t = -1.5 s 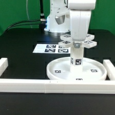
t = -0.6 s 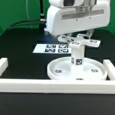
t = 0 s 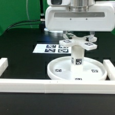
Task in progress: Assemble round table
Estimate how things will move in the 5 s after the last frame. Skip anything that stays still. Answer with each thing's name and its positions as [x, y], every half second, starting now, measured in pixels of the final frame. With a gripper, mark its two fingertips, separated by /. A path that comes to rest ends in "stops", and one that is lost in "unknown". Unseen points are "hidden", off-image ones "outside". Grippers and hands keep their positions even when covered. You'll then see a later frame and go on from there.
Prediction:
gripper: [72, 44]/[86, 44] [73, 43]/[86, 45] [75, 43]/[83, 47] [78, 43]/[79, 47] [79, 43]/[78, 48] [84, 33]/[84, 37] [86, 33]/[93, 36] [80, 35]/[96, 36] [76, 35]/[98, 33] [75, 37]/[96, 33] [76, 39]/[88, 34]

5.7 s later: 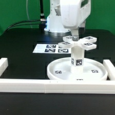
white cross-shaped table base: [78, 43] [78, 43] [78, 43] [76, 42] [76, 42] [78, 42] [79, 42] [78, 42] stops
white round tabletop: [77, 71] [77, 71] [77, 71] [76, 70] [75, 70] [77, 70] stops
gripper: [77, 40]/[81, 34] [79, 43]/[80, 36] [77, 46]/[79, 38] [75, 47]/[77, 41] [75, 47]/[77, 41] [74, 46]/[82, 42] [72, 45]/[85, 44] [72, 44]/[86, 45] [73, 44]/[85, 46] [76, 44]/[82, 47] [79, 44]/[78, 47]

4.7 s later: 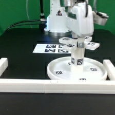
gripper: [77, 44]/[80, 47] [79, 44]/[76, 47] [81, 40]/[77, 44] [82, 34]/[80, 37] [81, 35]/[94, 36] [78, 36]/[98, 36] [76, 37]/[98, 34] [74, 39]/[94, 36] [70, 43]/[83, 38] [71, 43]/[80, 38] [77, 44]/[82, 38]

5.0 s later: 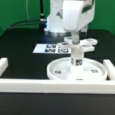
gripper: [77, 44]/[82, 38] [76, 45]/[82, 39] [74, 47]/[80, 41] [74, 48]/[80, 42] [75, 47]/[79, 43] [73, 47]/[81, 43] [72, 46]/[85, 44] [71, 45]/[85, 45] [72, 44]/[85, 46] [75, 44]/[83, 47] [76, 43]/[83, 48]

